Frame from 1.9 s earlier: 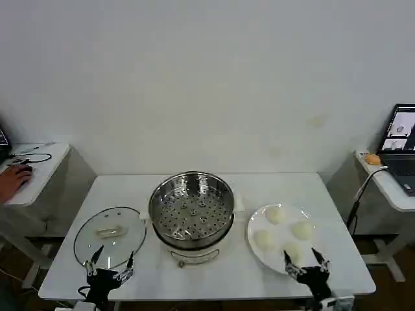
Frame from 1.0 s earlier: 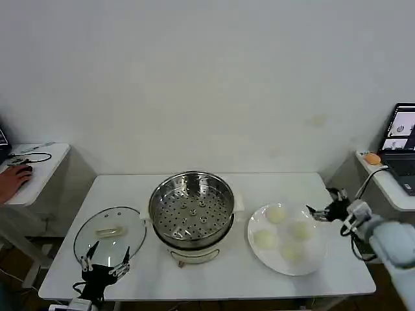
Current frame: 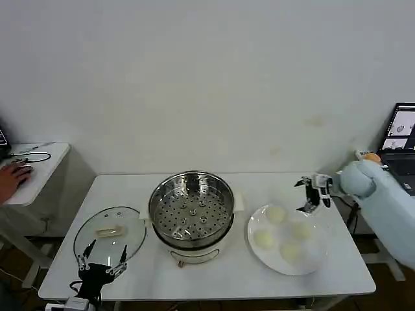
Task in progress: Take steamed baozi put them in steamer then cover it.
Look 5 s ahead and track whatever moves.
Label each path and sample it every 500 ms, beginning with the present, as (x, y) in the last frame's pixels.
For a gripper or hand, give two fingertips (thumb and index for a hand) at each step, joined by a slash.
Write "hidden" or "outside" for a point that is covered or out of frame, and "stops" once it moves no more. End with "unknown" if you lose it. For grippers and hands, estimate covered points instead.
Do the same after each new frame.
white baozi: (276, 214) (276, 214) (276, 214) (276, 214) (276, 214) (253, 196) (225, 174) (197, 151) (194, 163) (190, 175) (189, 184)
human hand: (8, 167)/(25, 163) outside outside outside outside outside outside outside outside outside (11, 154)/(27, 154)
robot's left gripper: (99, 237)/(126, 241) (96, 234)/(123, 239) (95, 233)/(123, 238) (97, 234)/(124, 239) (98, 235)/(125, 240) (101, 232)/(128, 236) (99, 227)/(127, 231) (91, 228)/(119, 232) (89, 230)/(117, 233) stops
robot's right gripper: (292, 208)/(290, 189) (279, 215)/(274, 196) (276, 221)/(271, 203) (276, 225)/(271, 207) (276, 223)/(273, 209) (274, 210)/(272, 195) (236, 168)/(233, 152) (198, 160)/(190, 144) (192, 171)/(176, 160) (199, 181)/(182, 177) (198, 190)/(181, 187)

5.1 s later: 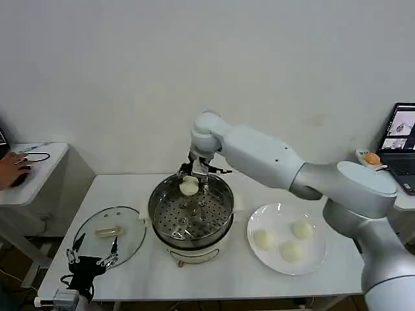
white baozi: (264, 239) (264, 239) (264, 239) (264, 239) (264, 239) (264, 239) (264, 239) (264, 239) (264, 239) (262, 238) (242, 216)
human hand: (11, 154)/(27, 154) (9, 163)/(26, 160) stops
robot's left gripper: (89, 230)/(117, 233) (89, 232)/(117, 235) (94, 233)/(121, 236) (97, 230)/(125, 234) (101, 227)/(130, 231) (105, 228)/(133, 232) (103, 230)/(132, 235) (102, 231)/(131, 235) (102, 232)/(130, 235) (103, 232)/(131, 236) (104, 229)/(132, 232)
robot's right gripper: (197, 191)/(181, 188) (199, 196)/(178, 191) (198, 192)/(177, 185) (210, 171)/(193, 154) (260, 188)/(255, 165) (269, 233)/(268, 212) (266, 246)/(265, 225) (265, 248)/(263, 228) (265, 252)/(263, 234) (264, 247)/(262, 234) (269, 228)/(269, 215)

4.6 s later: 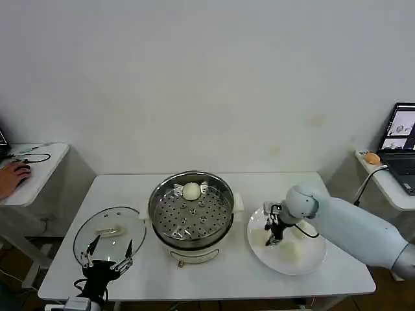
white baozi: (262, 238) (238, 211) (213, 183) (190, 182) (168, 199) (164, 204) (165, 207) stops
robot's left gripper: (103, 232)/(131, 236) (103, 228)/(131, 231) (101, 225)/(129, 228) (92, 223)/(122, 225) (93, 221)/(123, 223) (93, 221)/(123, 223) (94, 221)/(124, 223) (96, 221)/(126, 223) (99, 225)/(129, 228) (102, 230)/(131, 233) (103, 231)/(132, 234)
robot's right gripper: (263, 246)/(262, 233) (269, 220)/(268, 206) (228, 183)/(227, 168) (177, 193)/(175, 179) (166, 209)/(164, 196) (165, 216)/(163, 201) (168, 217)/(166, 197) (189, 206)/(185, 185) (243, 199)/(238, 176) (284, 223)/(280, 200) (299, 251)/(293, 228)

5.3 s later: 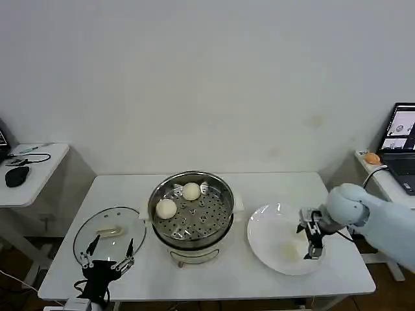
white baozi: (291, 252) (291, 252) (291, 252) (290, 251) (287, 230) (240, 172) (202, 181) (181, 202) (183, 221) (184, 225) (186, 228)
robot's left gripper: (103, 232)/(132, 235) (103, 233)/(131, 235) (103, 234)/(131, 236) (104, 234)/(131, 236) (103, 232)/(131, 234) (99, 231)/(127, 232) (95, 230)/(124, 231) (92, 230)/(122, 230) stops
robot's right gripper: (300, 259)/(295, 236) (296, 262)/(291, 241) (292, 264)/(287, 243) (291, 261)/(287, 246) (286, 240)/(283, 224) (240, 180)/(236, 165) (197, 183)/(185, 170) (188, 210)/(171, 204) (194, 229)/(176, 227) (198, 233)/(180, 231) (200, 234)/(176, 232)

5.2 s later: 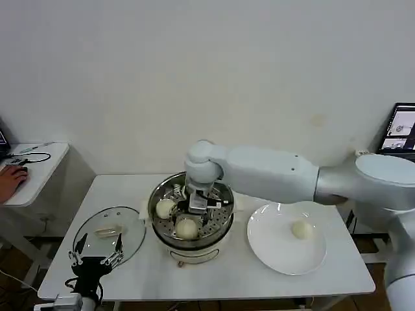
white baozi: (302, 230) (302, 230) (302, 230) (302, 230) (302, 230) (302, 230) (302, 230) (303, 229) (305, 226) (307, 224) (306, 221)
robot's left gripper: (90, 230)/(119, 229) (92, 227)/(122, 227) (99, 224)/(128, 225) (98, 225)/(127, 226) (99, 228)/(129, 229) (98, 229)/(128, 230) stops
robot's right gripper: (201, 231)/(177, 229) (208, 199)/(187, 187) (263, 181)/(253, 159) (292, 204)/(288, 183) (304, 228)/(301, 208) (308, 236)/(303, 216) (303, 240)/(297, 221) (304, 242)/(297, 223) (306, 241)/(300, 225) (308, 233)/(303, 217) (308, 230)/(304, 214)

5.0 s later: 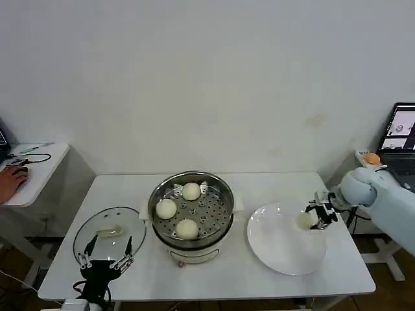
white baozi: (306, 221) (307, 214) (266, 187) (202, 171) (184, 194) (196, 201) (206, 203) (209, 206) stops
robot's left gripper: (100, 231)/(130, 232) (99, 231)/(129, 232) (97, 225)/(128, 227) (95, 222)/(125, 224) (93, 221)/(124, 222) (95, 220)/(125, 221) (96, 219)/(126, 220) (97, 219)/(127, 221) (98, 219)/(128, 220) (103, 216)/(132, 218) (110, 211)/(139, 214)
robot's right gripper: (308, 230)/(304, 214) (309, 223)/(305, 209) (269, 196)/(266, 180) (205, 180)/(202, 164) (186, 202)/(183, 188) (198, 210)/(194, 196) (209, 211)/(205, 198) (212, 212)/(206, 193) (215, 191)/(211, 170) (225, 140)/(230, 116) (274, 113)/(294, 93)

